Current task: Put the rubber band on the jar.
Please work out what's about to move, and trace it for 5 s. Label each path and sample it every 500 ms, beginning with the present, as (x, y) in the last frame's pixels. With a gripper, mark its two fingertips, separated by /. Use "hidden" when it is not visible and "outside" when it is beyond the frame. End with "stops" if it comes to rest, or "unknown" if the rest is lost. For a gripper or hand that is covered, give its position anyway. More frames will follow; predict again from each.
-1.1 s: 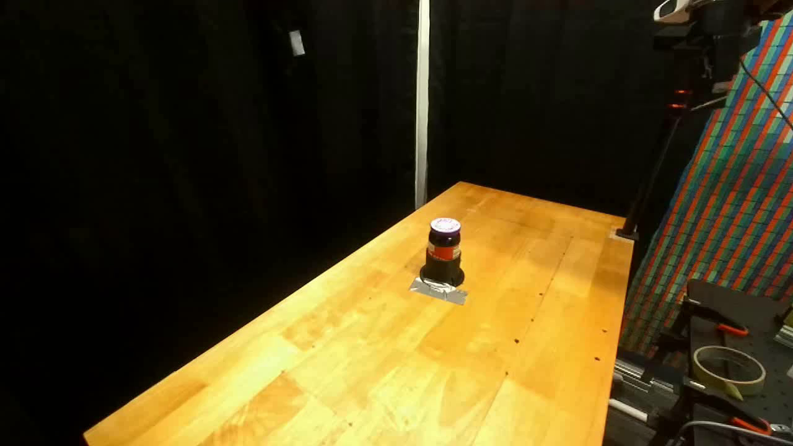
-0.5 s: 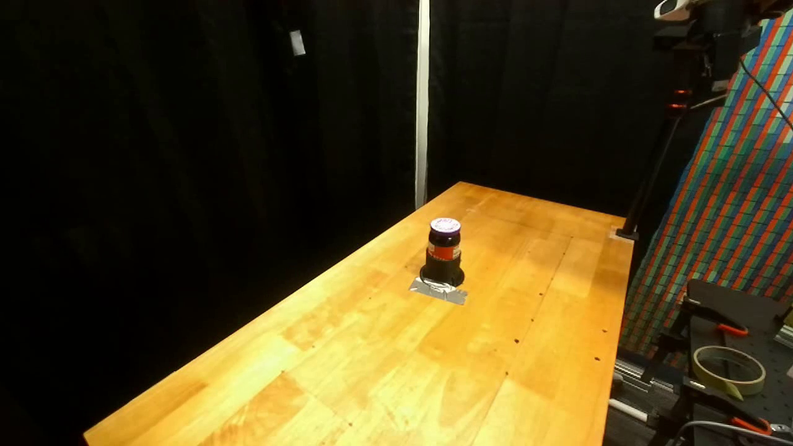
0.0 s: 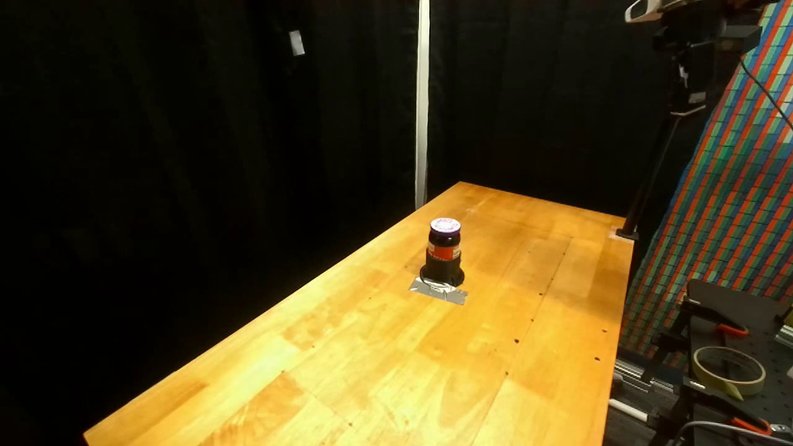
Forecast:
thin rubber band: (688, 111) (590, 155) (514, 176) (476, 200) (447, 214) (435, 223) (438, 227) (444, 228) (450, 230) (453, 235) (451, 237)
gripper: (681, 116)/(694, 118) (595, 147)/(592, 161) (517, 171)/(503, 184) (479, 188)/(465, 203) (450, 200)/(435, 215) (442, 212)/(426, 228) (443, 220)/(428, 236) (446, 219)/(430, 235) (469, 228)/(456, 241) (478, 238)/(467, 250) (469, 240)/(459, 254)

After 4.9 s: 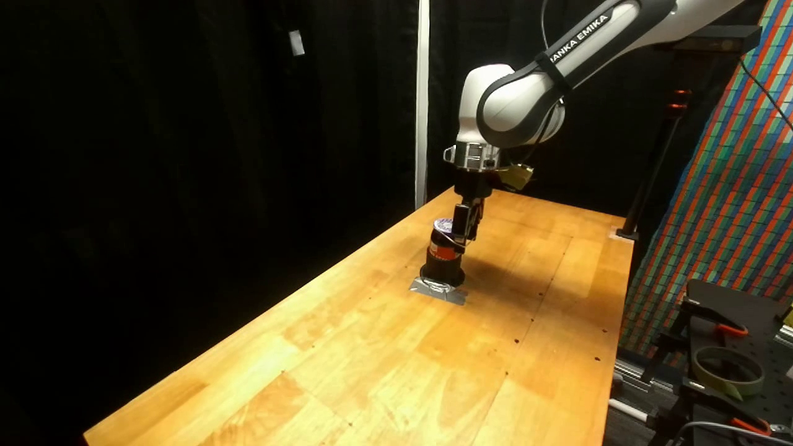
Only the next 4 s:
gripper: (471, 240)/(461, 252) (469, 241)/(459, 256) (466, 239)/(454, 256) (473, 240)/(463, 255) (476, 246)/(473, 251) (472, 243)/(470, 245) (467, 240)/(465, 242) (473, 243)/(472, 244) (477, 234)/(476, 235)

